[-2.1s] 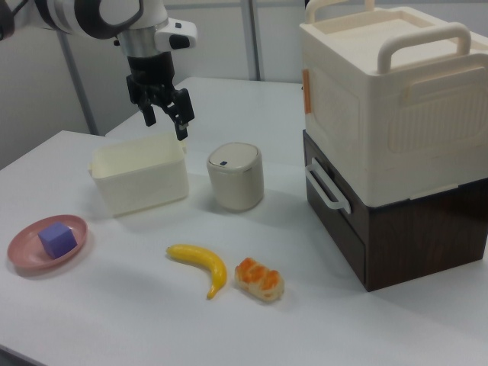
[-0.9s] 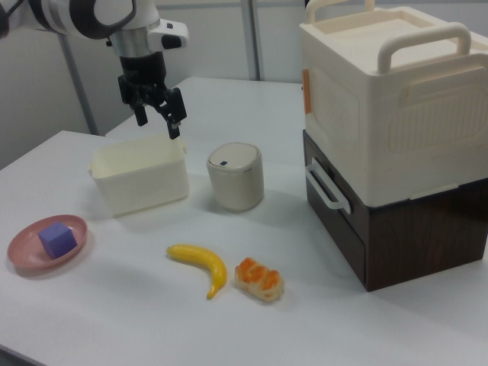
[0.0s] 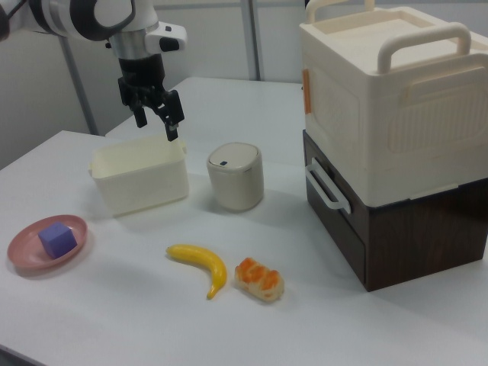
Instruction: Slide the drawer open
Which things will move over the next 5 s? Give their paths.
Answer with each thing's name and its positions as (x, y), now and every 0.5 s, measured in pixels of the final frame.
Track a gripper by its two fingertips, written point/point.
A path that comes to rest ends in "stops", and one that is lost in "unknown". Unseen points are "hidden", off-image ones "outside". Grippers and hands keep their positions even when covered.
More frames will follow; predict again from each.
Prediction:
gripper: (173, 139)/(144, 127) (173, 139)/(145, 128) (208, 148)/(179, 139) (265, 153)/(230, 154) (300, 161)/(265, 172) (320, 184)/(285, 196) (340, 200)/(305, 211) (345, 202)/(310, 211) (344, 204)/(309, 213) (342, 205)/(308, 213) (329, 196)/(297, 204)

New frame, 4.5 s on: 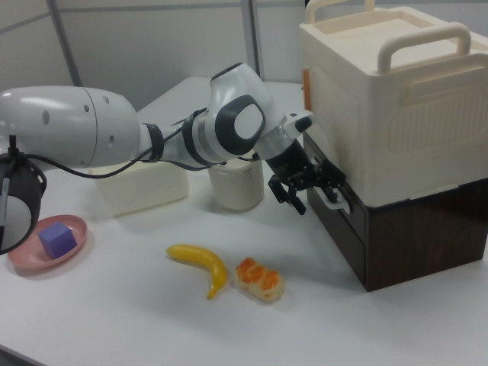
gripper: (341, 204)/(307, 213) (329, 196)/(297, 204) (332, 187)/(300, 195) (334, 185)/(302, 193) (335, 186)/(303, 196) (335, 186)/(303, 196) (335, 187)/(303, 196) (332, 184)/(300, 194) (331, 188)/(299, 198) (332, 196)/(300, 205) (332, 195)/(302, 201)

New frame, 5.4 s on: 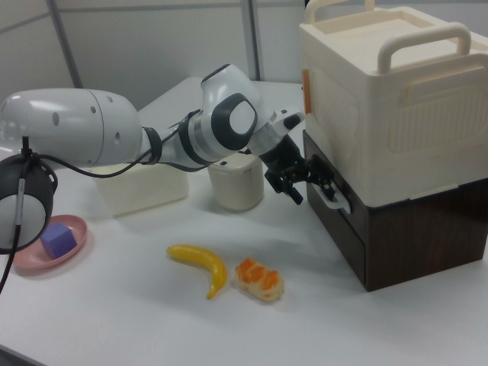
wooden drawer with white handle: (335, 194) (333, 195) (331, 196) (327, 197) (321, 198) (316, 200) (313, 201) (310, 202) (307, 202) stops
toy panda: hidden hidden hidden hidden (337, 213) (332, 214) (325, 216) (319, 218) (313, 220) stops
gripper: (332, 196)/(303, 202) (327, 203)/(297, 209) (323, 203)/(294, 209) (314, 203)/(285, 209) (290, 201)/(261, 206) (281, 201)/(252, 205) (270, 201)/(242, 204) (264, 200)/(236, 203) (255, 195)/(227, 193) (254, 181)/(226, 176) (228, 153)/(202, 142)

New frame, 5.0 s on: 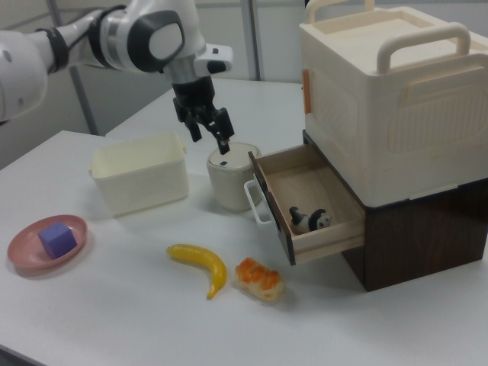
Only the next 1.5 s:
gripper: (226, 153)/(200, 141) (187, 139)/(162, 125) stops

